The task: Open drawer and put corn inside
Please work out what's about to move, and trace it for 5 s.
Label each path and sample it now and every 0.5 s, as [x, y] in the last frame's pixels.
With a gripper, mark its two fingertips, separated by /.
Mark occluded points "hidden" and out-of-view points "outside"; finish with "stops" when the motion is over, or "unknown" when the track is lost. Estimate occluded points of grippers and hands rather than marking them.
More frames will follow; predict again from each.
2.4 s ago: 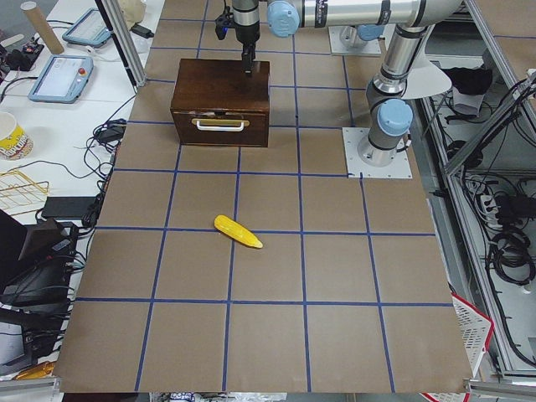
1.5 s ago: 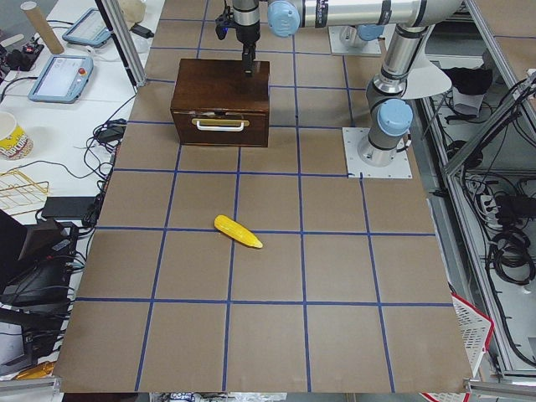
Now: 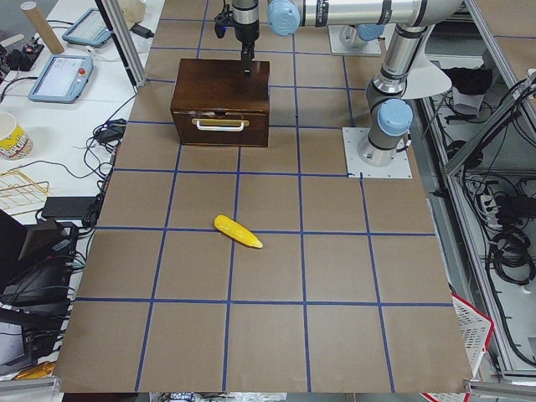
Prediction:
robot's left gripper: [249, 77]/[252, 60] [247, 77]/[249, 60] [235, 88]/[236, 68] [228, 117]/[231, 95] [223, 140]/[228, 117] [217, 146]/[220, 122] [215, 147]/[217, 123] [215, 148]/[217, 125] [215, 148]/[216, 124] [217, 149]/[217, 126] [219, 150]/[220, 127]

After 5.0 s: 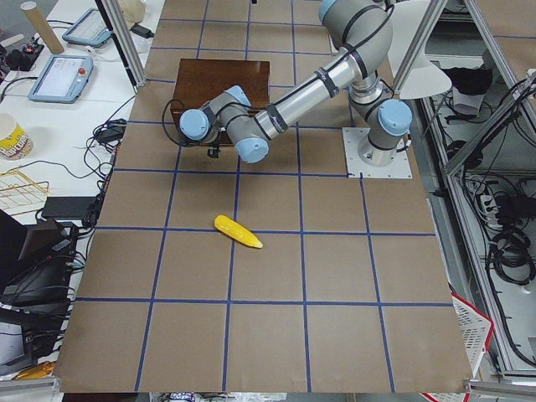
wooden drawer with white handle: [220, 120] [220, 121] [220, 124] [219, 126] [219, 128] [219, 130] [218, 133] [218, 135] [218, 138] stops
robot's left gripper: [219, 150]/[220, 127] [218, 154]/[220, 131] [218, 161]/[220, 138] [217, 165]/[219, 142] [215, 169]/[217, 146] [214, 171]/[217, 148] [214, 177]/[217, 154] [213, 180]/[216, 157] [212, 181]/[216, 157] stops

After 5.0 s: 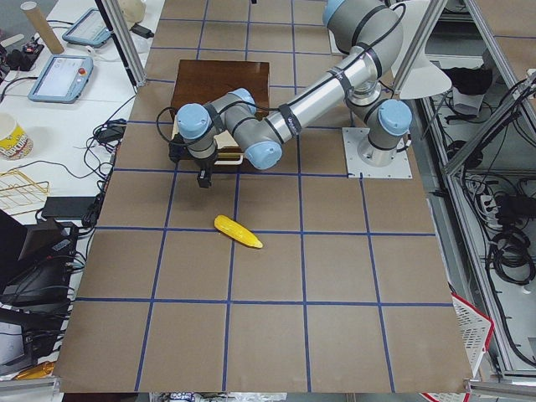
yellow corn cob: [238, 231] [238, 231] [238, 231] [238, 231] [238, 231] [238, 232] [236, 229] [231, 219] [226, 203] [220, 169] [215, 139]
robot's left gripper: [209, 184]/[214, 160] [212, 204]/[220, 180] [220, 223]/[232, 200] [227, 232]/[239, 211] [228, 238]/[242, 219] [229, 240]/[242, 221] [232, 238]/[239, 229] [226, 235]/[233, 226] [222, 210]/[226, 203] [217, 169]/[220, 162] [212, 138]/[213, 132]

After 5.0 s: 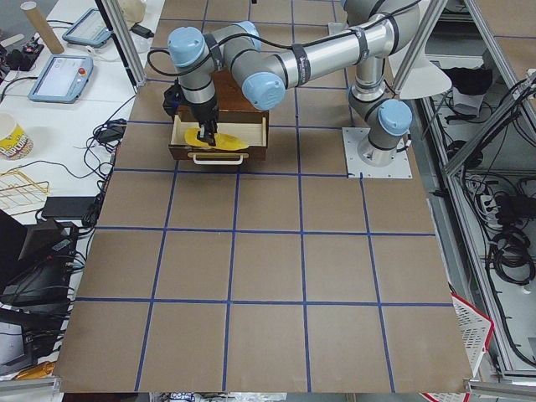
yellow corn cob: [215, 139] [213, 126] [215, 126] [216, 131] [214, 136] stops
robot's left gripper: [212, 139]/[213, 133] [211, 128]/[212, 122] [215, 130]/[215, 125] [217, 136]/[217, 130] [214, 141]/[214, 135] [211, 143]/[211, 128] [210, 140]/[210, 119] [210, 119]/[211, 98] [214, 90]/[218, 71] [229, 75]/[234, 57] [242, 75]/[245, 58]

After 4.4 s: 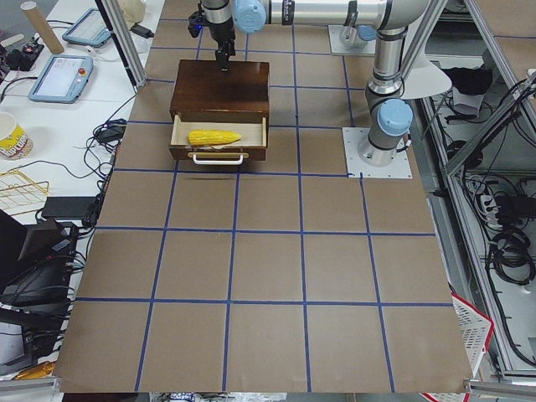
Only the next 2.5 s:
robot's left gripper: [227, 75]/[232, 58] [241, 75]/[245, 58] [246, 73]/[250, 56] [253, 74]/[256, 57] stops

